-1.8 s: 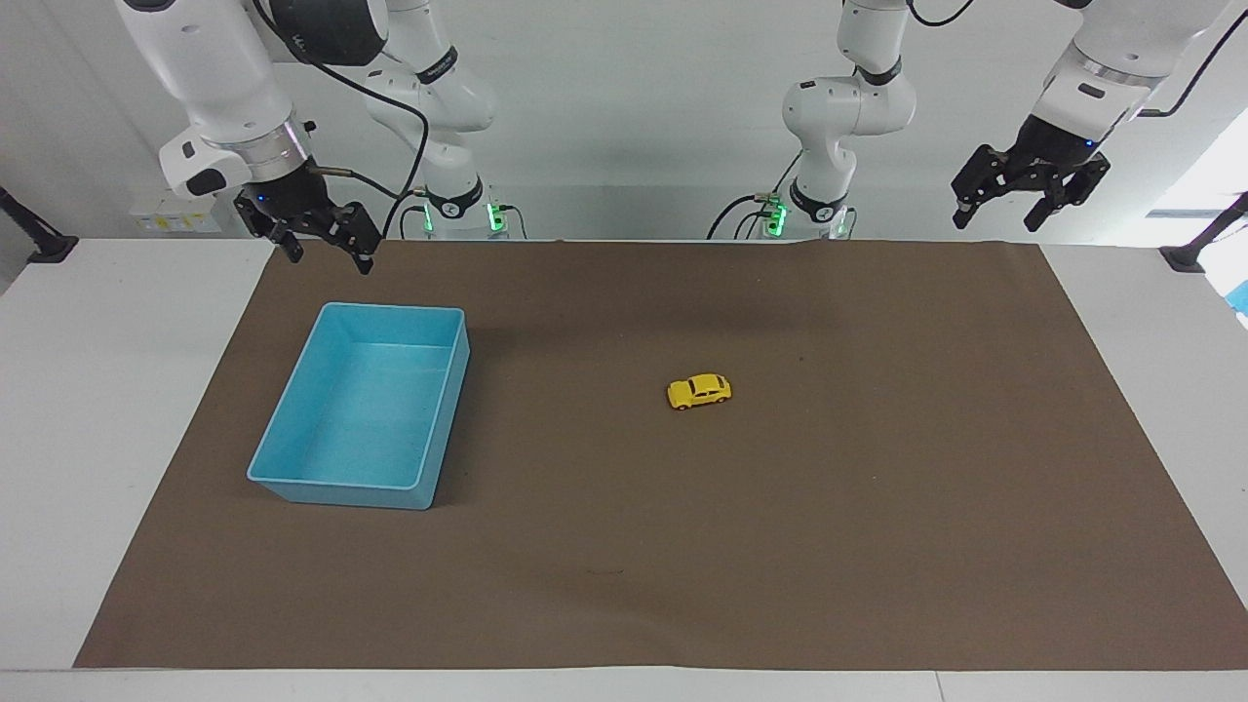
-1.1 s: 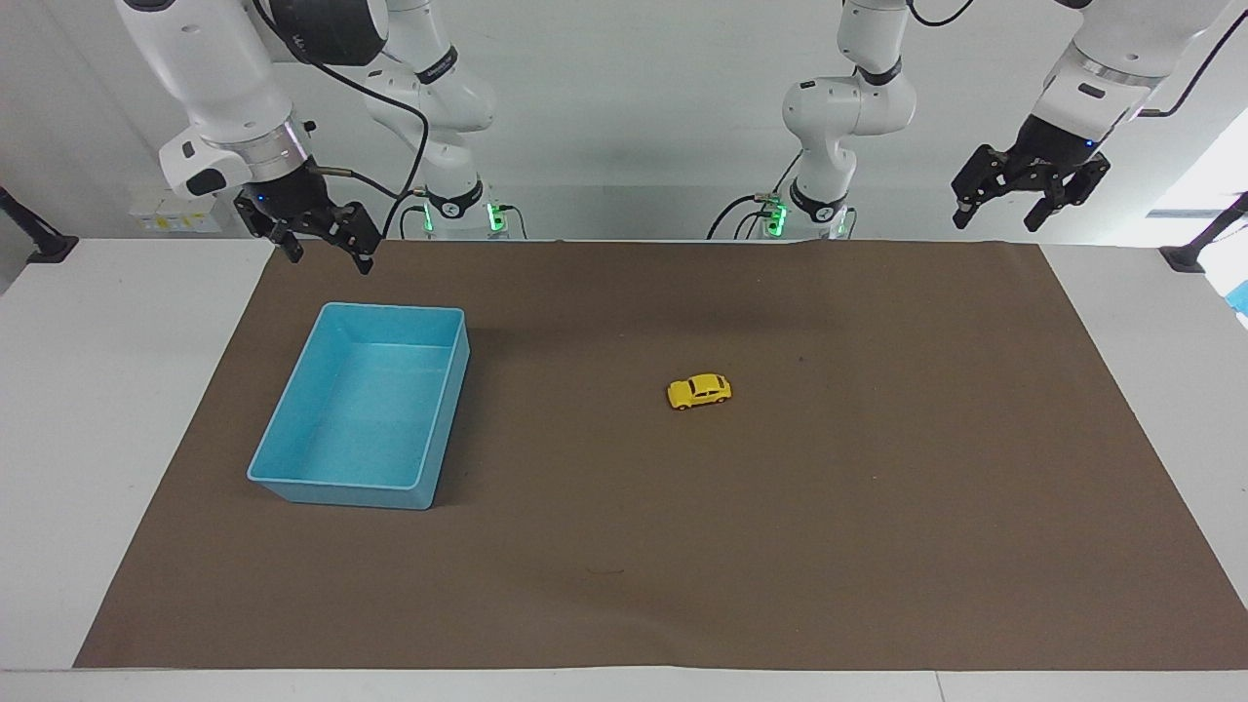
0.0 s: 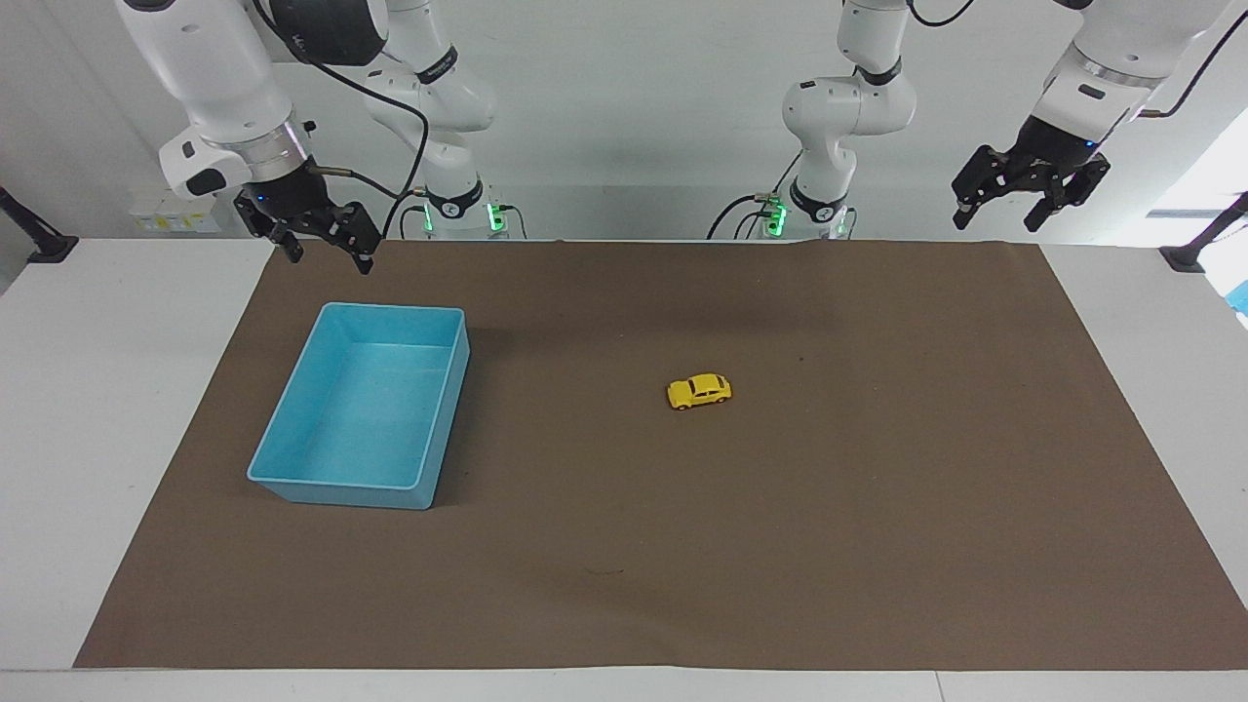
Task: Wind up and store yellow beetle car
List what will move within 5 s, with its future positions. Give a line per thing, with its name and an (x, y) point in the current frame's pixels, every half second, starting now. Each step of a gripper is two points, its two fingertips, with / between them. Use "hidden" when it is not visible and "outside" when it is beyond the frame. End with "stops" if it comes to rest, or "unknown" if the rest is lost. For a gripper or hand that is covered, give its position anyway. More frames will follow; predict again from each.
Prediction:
robot's left gripper: (962, 225)/(1029, 226) (958, 242)/(1022, 240) (948, 281)/(999, 265) (948, 318)/(974, 281) (942, 354)/(928, 304) (898, 382)/(866, 333) (817, 411)/(787, 364) (741, 412)/(716, 369) (711, 411)/(687, 370) (712, 411)/(690, 373) (694, 401)/(687, 382)

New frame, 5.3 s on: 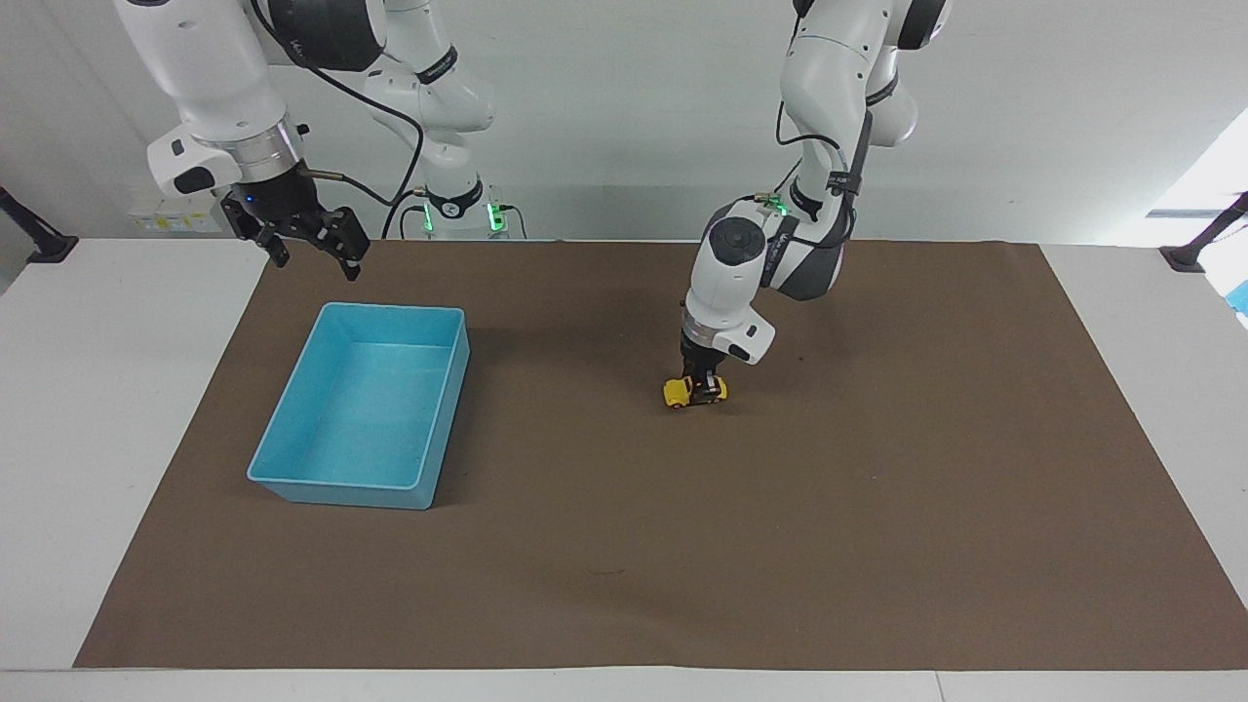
yellow beetle toy car: (694, 390) (721, 390) (771, 388) (790, 386) (769, 388) (570, 410) (498, 419) (489, 419) stops
robot's left gripper: (694, 401)/(687, 382) (719, 402)/(712, 382) (775, 400)/(767, 380) (793, 399)/(785, 379) (805, 409)/(787, 364) (811, 413)/(793, 367) (836, 425)/(812, 377) (866, 429)/(843, 381) (887, 419)/(880, 373) (888, 406)/(908, 369) (900, 372)/(946, 353)
robot's right gripper: (284, 260)/(350, 273) (285, 261)/(351, 274) (285, 261)/(351, 274) (286, 261)/(351, 274) (286, 261)/(351, 274) (287, 262)/(352, 275) (291, 259)/(353, 274) (336, 270)/(388, 294) (384, 293)/(417, 329) (448, 336)/(462, 381) (480, 368)/(482, 413)

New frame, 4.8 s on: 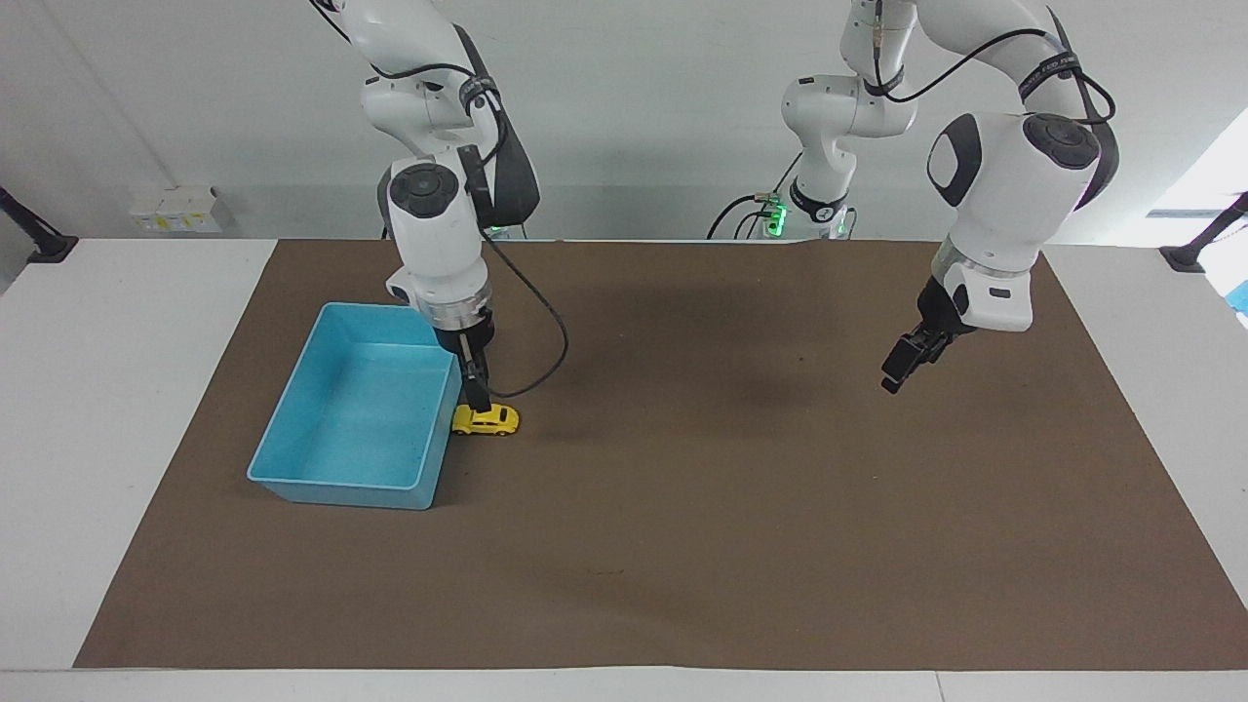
yellow beetle toy car: (486, 419) (486, 419) (486, 419) (491, 415) (500, 399) (481, 372) (451, 366) (418, 376) (389, 387) (365, 383) (375, 400)
robot's left gripper: (893, 384)/(932, 358) (913, 349)/(969, 341) (934, 313)/(993, 309) (959, 260)/(1022, 259) (967, 232)/(1031, 232) (964, 222)/(1030, 223) stops
robot's right gripper: (475, 360)/(480, 406) (485, 373)/(482, 418) (487, 388)/(485, 431) (486, 403)/(486, 427) (501, 394)/(503, 418) (495, 366)/(500, 389) (443, 354)/(457, 377) (410, 360)/(431, 379) (373, 376)/(399, 389) (350, 368)/(378, 371) (360, 387)/(388, 388)

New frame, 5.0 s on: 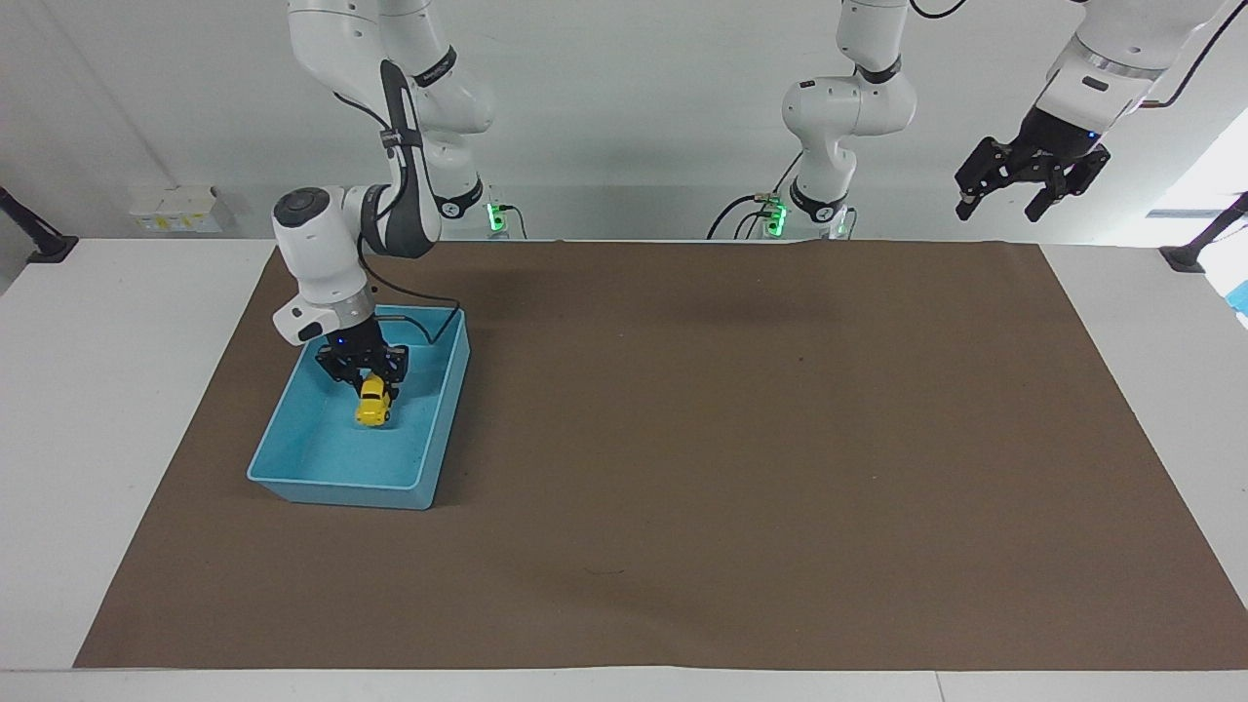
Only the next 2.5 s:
robot's right gripper: (359, 387)/(387, 388) (358, 394)/(399, 395) (310, 351)/(368, 353) (297, 293)/(359, 302) (278, 246)/(344, 255) (276, 257)/(342, 266)

